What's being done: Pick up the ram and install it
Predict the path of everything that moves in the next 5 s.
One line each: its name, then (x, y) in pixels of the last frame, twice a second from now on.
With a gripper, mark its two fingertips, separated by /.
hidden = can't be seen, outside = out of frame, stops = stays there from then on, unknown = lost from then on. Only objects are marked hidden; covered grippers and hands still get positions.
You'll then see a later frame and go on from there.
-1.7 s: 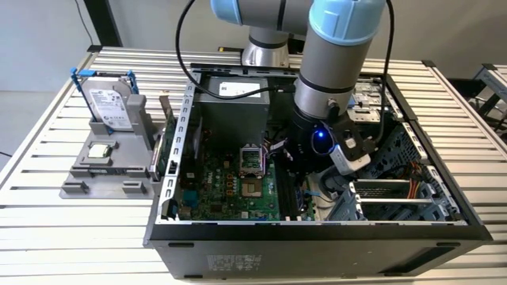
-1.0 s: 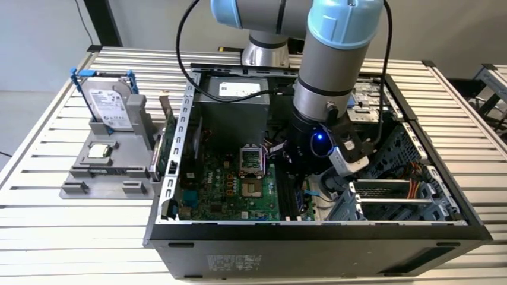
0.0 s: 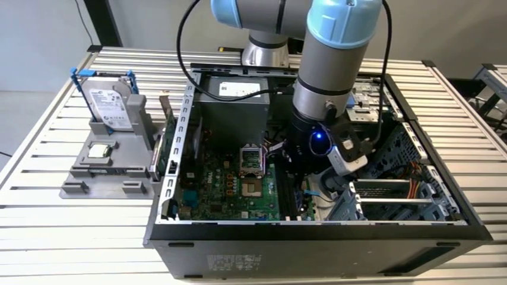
gripper: (296, 184)/(296, 184) (296, 185)/(296, 185) (295, 186)/(295, 186) (318, 182)/(275, 181) (320, 177)/(276, 176) (323, 170)/(277, 169) (321, 166)/(276, 164) (319, 160)/(275, 158) (317, 154)/(273, 151) (316, 151)/(273, 149) (318, 146)/(274, 143)

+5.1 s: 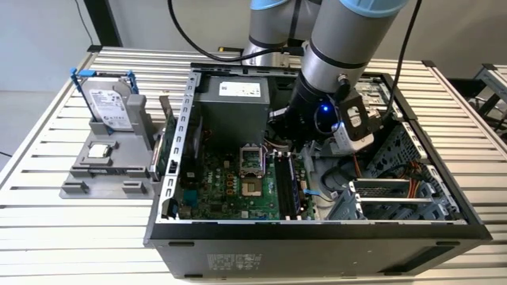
gripper: (318, 146)/(274, 143) (295, 148)/(295, 148) (295, 148)/(295, 148) (295, 148)/(295, 148) (294, 148)/(294, 148) (293, 149)/(293, 149) (292, 149)/(292, 149) (292, 149)/(292, 149) (294, 149)/(294, 149) stops

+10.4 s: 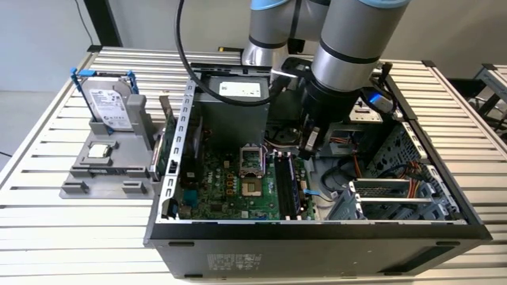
gripper: (305, 156)/(305, 156) (304, 157)/(304, 157) (303, 157)/(303, 157) (301, 157)/(301, 157) (300, 154)/(300, 154) (299, 154)/(299, 154) (298, 155)/(298, 155) (297, 158)/(297, 158) (299, 165)/(299, 165) (302, 175)/(302, 175) (300, 181)/(300, 181)

